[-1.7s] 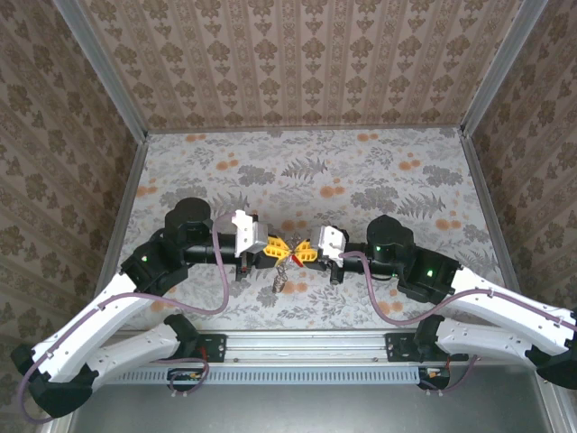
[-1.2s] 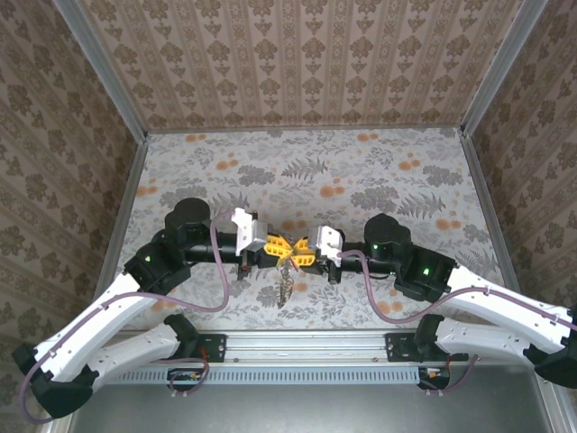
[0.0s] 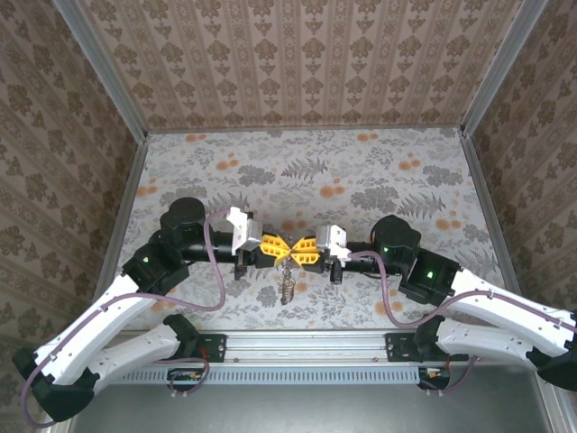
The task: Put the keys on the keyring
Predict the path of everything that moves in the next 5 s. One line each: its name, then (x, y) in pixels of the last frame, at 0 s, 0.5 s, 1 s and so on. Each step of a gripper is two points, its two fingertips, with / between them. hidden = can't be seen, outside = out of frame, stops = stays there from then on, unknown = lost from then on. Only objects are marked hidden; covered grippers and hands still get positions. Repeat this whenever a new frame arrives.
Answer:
key with yellow tag: (280, 259) (284, 255) (287, 253) (290, 252) (288, 252) (285, 254) (282, 256) stops
robot's left gripper: (289, 251)/(289, 252) (283, 240)/(285, 248) (290, 241)/(292, 252) (294, 239)/(295, 250) (294, 246)/(294, 247) (288, 249)/(288, 249) stops

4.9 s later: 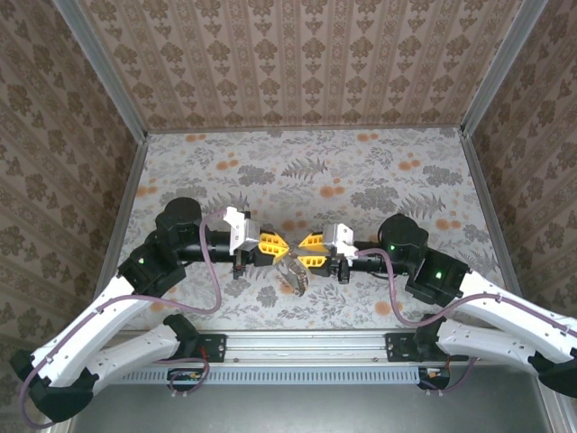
metal keyring plate with small rings: (292, 270) (289, 271) (286, 272) (287, 269) (288, 267) (288, 265) (287, 263) (285, 263) (279, 266) (270, 270) (290, 265)
key with red tag: (291, 260) (293, 261) (296, 262) (296, 260) (296, 259) (296, 256) (293, 254) (291, 255) (286, 253) (277, 247) (281, 236)
robot's left gripper: (287, 249)/(287, 250) (289, 250)/(289, 251) (288, 252)/(288, 253) (287, 242)/(289, 249) (289, 248)/(290, 249) (284, 246)/(284, 247) (285, 247)/(285, 247) (285, 249)/(285, 250) (279, 240)/(279, 240) (276, 247)/(276, 247) (295, 235)/(295, 236)
robot's right gripper: (298, 258)/(300, 247) (291, 260)/(292, 249) (291, 254)/(291, 253) (291, 242)/(292, 241) (293, 248)/(293, 247) (300, 255)/(301, 245) (290, 256)/(291, 248) (289, 250)/(290, 242) (296, 255)/(300, 238) (316, 244)/(333, 220) (333, 239)/(361, 212)

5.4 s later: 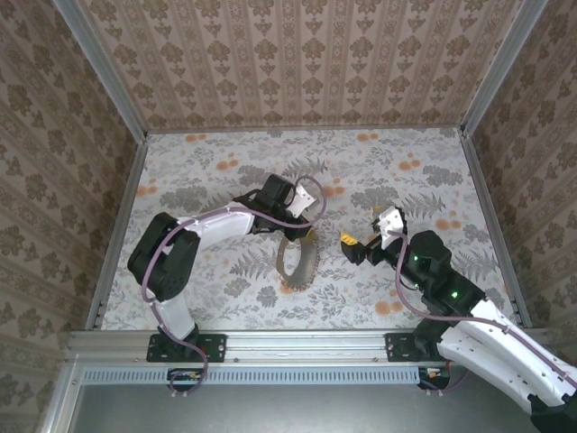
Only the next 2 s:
robot's left gripper: (309, 229)/(309, 229) (291, 212)/(309, 229) (202, 206)/(237, 214) (162, 208)/(197, 205) (168, 212)/(199, 210)
robot's right gripper: (343, 232)/(373, 210) (358, 221)/(392, 206) (389, 217)/(423, 217) (384, 208)/(416, 206) (389, 201)/(420, 202)

